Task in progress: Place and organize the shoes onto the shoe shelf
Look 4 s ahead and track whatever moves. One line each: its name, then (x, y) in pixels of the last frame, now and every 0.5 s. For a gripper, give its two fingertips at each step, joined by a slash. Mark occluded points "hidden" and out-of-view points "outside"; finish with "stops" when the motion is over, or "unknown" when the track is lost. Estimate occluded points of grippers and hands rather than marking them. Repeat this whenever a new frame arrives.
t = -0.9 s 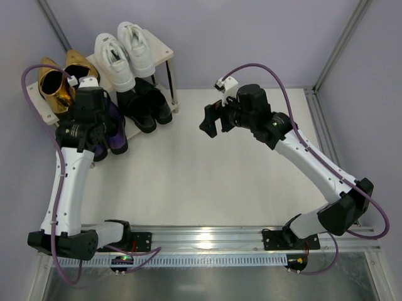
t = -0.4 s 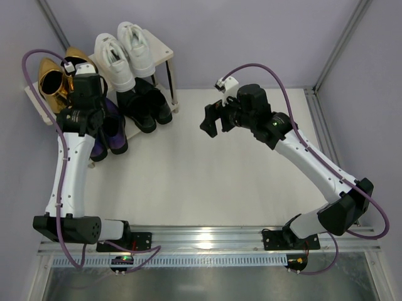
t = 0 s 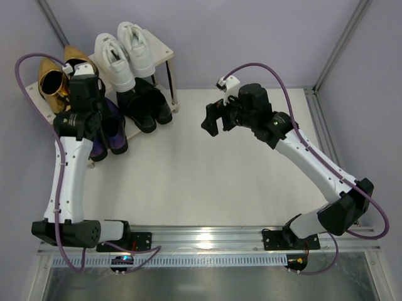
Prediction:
robot's left gripper: (101, 108)/(101, 108) (106, 121)/(106, 121) (130, 160)/(130, 160) (140, 160)/(140, 160) (146, 152)/(146, 152) (136, 152)/(136, 152) (135, 156)/(135, 156) (157, 134)/(179, 132) (153, 128)/(178, 127)
robot's right gripper: (202, 125)/(220, 114) (202, 126)/(220, 115) (203, 131)/(221, 121) (204, 135)/(221, 126) (204, 136)/(221, 127) (207, 134)/(224, 125) (208, 133)/(226, 124) (208, 133)/(226, 124) (218, 126)/(237, 121)

